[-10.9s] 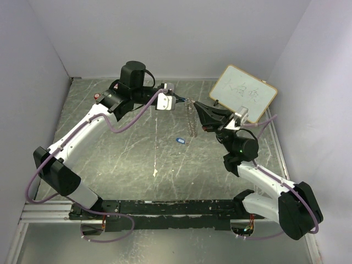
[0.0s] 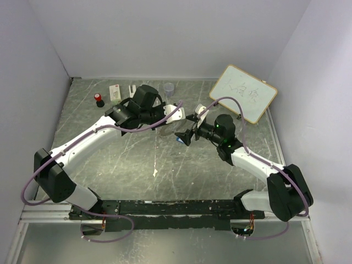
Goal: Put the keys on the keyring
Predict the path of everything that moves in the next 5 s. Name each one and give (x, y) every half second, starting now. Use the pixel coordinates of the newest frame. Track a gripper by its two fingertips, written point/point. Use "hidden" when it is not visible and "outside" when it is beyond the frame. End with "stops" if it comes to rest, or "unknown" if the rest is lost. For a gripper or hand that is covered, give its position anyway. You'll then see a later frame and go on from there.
large metal keyring: (169, 127) (170, 133) (171, 137) (169, 137) (171, 136) (176, 135) (179, 137) (179, 138) stops
robot's left gripper: (169, 120)/(169, 120) (171, 125)/(171, 125) (171, 126)/(171, 126) (170, 123)/(170, 123) (167, 113)/(169, 123) (158, 102)/(167, 121) (171, 121)/(173, 136) (174, 124)/(175, 132) (174, 124)/(175, 130) (175, 127)/(175, 127) (174, 127)/(174, 127)
robot's right gripper: (175, 133)/(185, 117) (175, 131)/(186, 114) (173, 135)/(179, 119) (177, 134)/(178, 133) (180, 133)/(180, 132) (183, 132)/(183, 131) (184, 134)/(185, 133) (185, 135)/(185, 135) stops

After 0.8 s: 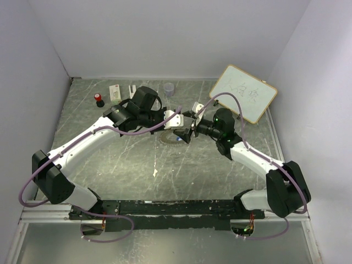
large metal keyring: (171, 137) (170, 137) (170, 136) (174, 135) (178, 135) (179, 138) (178, 139) (179, 141) (179, 141) (176, 139) (173, 140)
small blue key: hidden hidden hidden hidden (177, 128) (180, 133) hidden (179, 136) (178, 136) (177, 135) hidden
robot's left gripper: (171, 126)/(171, 126) (170, 124)/(170, 124) (170, 121)/(170, 121) (157, 99)/(167, 118) (167, 116)/(171, 135) (174, 125)/(175, 133) (174, 122)/(175, 131) (175, 127)/(175, 128) stops
robot's right gripper: (173, 132)/(182, 114) (176, 134)/(177, 130) (178, 134)/(179, 133) (182, 132)/(183, 131) (184, 132)/(184, 131) (184, 135)/(185, 134) (185, 136)/(185, 135) (186, 138)/(186, 137) (186, 137)/(186, 136) (182, 135)/(183, 135) (180, 135)/(180, 135)

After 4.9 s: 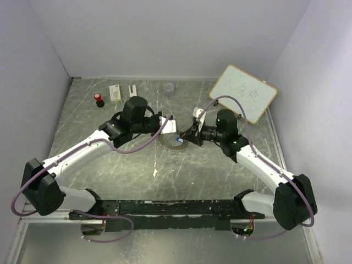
large metal keyring: (173, 140) (173, 140) (173, 140) (173, 138) (171, 135) (170, 136) (168, 136) (164, 135) stops
robot's left gripper: (175, 126)/(175, 126) (172, 126)/(172, 126) (172, 125)/(172, 125) (171, 122)/(171, 122) (170, 122)/(170, 122) (171, 123)/(171, 123) (170, 121)/(170, 121) (166, 119)/(166, 119) (164, 120)/(164, 120) stops
robot's right gripper: (180, 136)/(180, 135) (178, 134)/(179, 133) (178, 130)/(180, 127) (180, 127)/(186, 118) (180, 129)/(184, 122) (178, 131)/(181, 124) (180, 126)/(183, 120) (185, 127)/(189, 123) (185, 137)/(189, 134) (185, 141)/(188, 139) (185, 144)/(189, 142)

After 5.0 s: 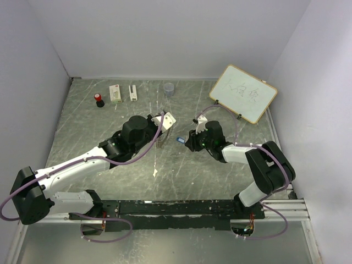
key with blue and white tag: (181, 141) (181, 141) (181, 141) (181, 141) (181, 141) (183, 139) (185, 138) (180, 134) (173, 130) stops
robot's right gripper: (185, 144)/(189, 142) (184, 141)/(188, 139) (185, 141)/(187, 140) (184, 141)/(187, 140) (184, 141)/(186, 140) (185, 140)/(186, 140) (186, 134)/(187, 134) (184, 125)/(185, 124) (174, 124)/(174, 123) (171, 122)/(171, 121) (171, 119)/(171, 118)

